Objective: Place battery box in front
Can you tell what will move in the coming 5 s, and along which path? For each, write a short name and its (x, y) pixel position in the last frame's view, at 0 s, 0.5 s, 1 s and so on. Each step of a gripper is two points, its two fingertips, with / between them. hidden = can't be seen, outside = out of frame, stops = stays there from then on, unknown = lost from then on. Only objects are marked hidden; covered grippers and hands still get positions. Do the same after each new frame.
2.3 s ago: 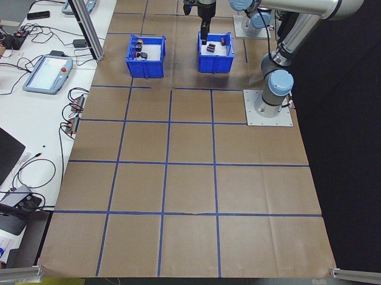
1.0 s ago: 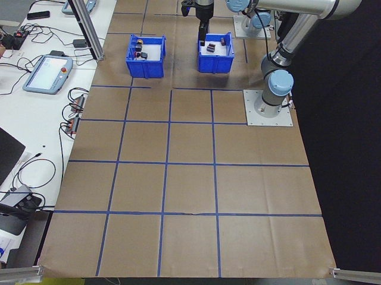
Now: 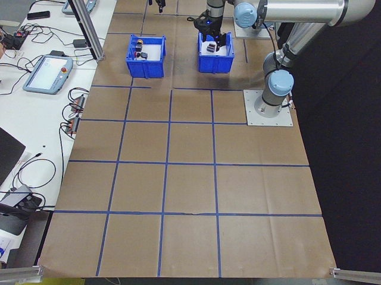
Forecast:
blue bin with push buttons: (146, 56) (146, 56) (146, 56) (146, 56) (146, 56) (146, 53) (147, 44) (150, 31) (156, 14) (167, 5) (182, 3)
blue bin with batteries: (215, 53) (215, 53) (215, 53) (215, 53) (215, 53) (215, 53) (213, 53) (204, 54) (186, 57) (168, 55) (149, 50)
left gripper: (161, 12)/(163, 7) (157, 25)/(166, 22) (153, 37)/(169, 38) (153, 43)/(168, 45) (155, 49)/(168, 50) (157, 48)/(167, 49) (160, 36)/(166, 36) (161, 28)/(166, 28) outside outside outside
right gripper: (204, 42)/(218, 50) (213, 43)/(228, 48) (222, 45)/(239, 47) (224, 46)/(239, 47) (223, 48)/(236, 49) (223, 48)/(233, 49) (223, 47)/(229, 48) (216, 48)/(220, 48) (200, 50)/(204, 51) (182, 49)/(187, 49) (163, 43)/(167, 43)

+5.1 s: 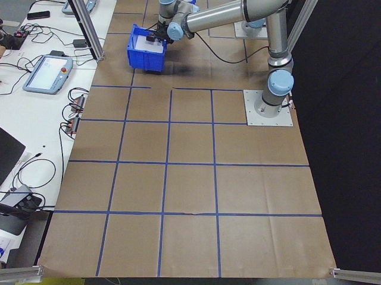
blue bin with push buttons: (183, 2) (183, 5) (183, 7) (182, 9) (188, 18) (193, 27) (198, 37) (200, 46) (201, 49) stops
left gripper: outside outside outside outside outside outside (212, 27)/(216, 27) (214, 37)/(218, 37) (213, 34)/(218, 33) (210, 23)/(216, 21) outside
right gripper: (161, 42)/(165, 43) (158, 39)/(165, 40) (155, 37)/(165, 38) (152, 34)/(164, 35) (163, 28)/(171, 31) (175, 23)/(179, 27) (185, 21)/(185, 26) (188, 30)/(188, 36) (189, 35)/(189, 41) stops

